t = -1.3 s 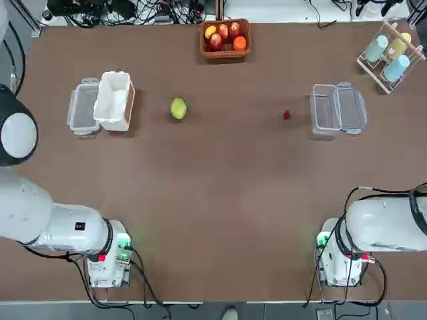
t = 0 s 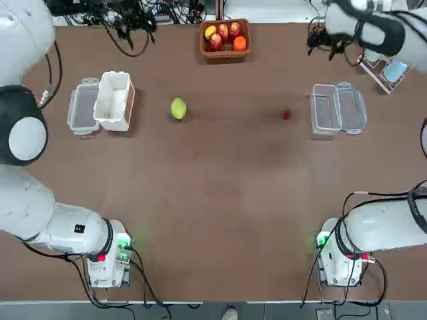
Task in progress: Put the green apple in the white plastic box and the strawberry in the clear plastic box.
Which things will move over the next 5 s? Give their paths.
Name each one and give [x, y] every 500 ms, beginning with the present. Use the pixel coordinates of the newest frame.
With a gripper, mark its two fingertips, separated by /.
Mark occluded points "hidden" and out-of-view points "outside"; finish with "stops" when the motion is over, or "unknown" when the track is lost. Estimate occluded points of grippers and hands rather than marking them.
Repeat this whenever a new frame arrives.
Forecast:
green apple: [178, 109] [178, 109] [178, 109] [178, 109] [167, 100] [149, 87] [131, 73] [124, 80] [116, 87] [112, 105] [116, 110]
red strawberry: [286, 115] [286, 115] [286, 115] [286, 115] [286, 115] [286, 115] [286, 115] [300, 106] [313, 97] [323, 96] [325, 101]
left gripper: [132, 49]/[154, 43] [151, 83]/[171, 78] [162, 105]/[180, 98] [168, 112]/[185, 104] [159, 106]/[176, 97] [141, 91]/[159, 84] [123, 77]/[142, 71] [116, 85]/[134, 79] [108, 92]/[127, 87] [102, 88]/[121, 83] [95, 61]/[116, 55]
right gripper: [309, 55]/[330, 60] [291, 83]/[309, 87] [281, 102]/[297, 106] [279, 112]/[295, 116] [280, 115]/[294, 119] [282, 116]/[292, 119] [283, 117]/[290, 119] [297, 108]/[303, 110] [310, 100]/[317, 101] [320, 99]/[327, 100] [323, 104]/[329, 106]

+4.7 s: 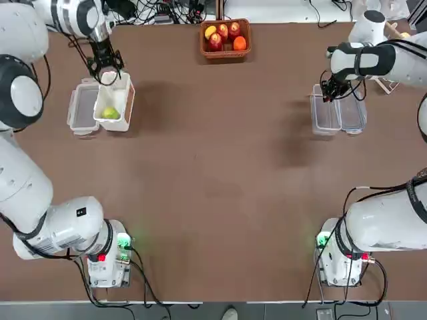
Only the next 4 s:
green apple: [111, 115] [119, 107] stops
red strawberry: [326, 98] [325, 103] [326, 105] [325, 107] [323, 109] stops
left gripper: [100, 83]/[120, 79] [91, 46]/[114, 39] [79, 21]/[103, 16] [74, 22]/[99, 17] [70, 22]/[94, 17] stops
right gripper: [324, 101]/[330, 102] [322, 107]/[329, 108] [324, 108]/[331, 109] [325, 102]/[336, 103] [327, 96]/[341, 97] [327, 86]/[345, 88] [324, 64]/[344, 66] [334, 45]/[357, 48] [346, 35]/[372, 38]

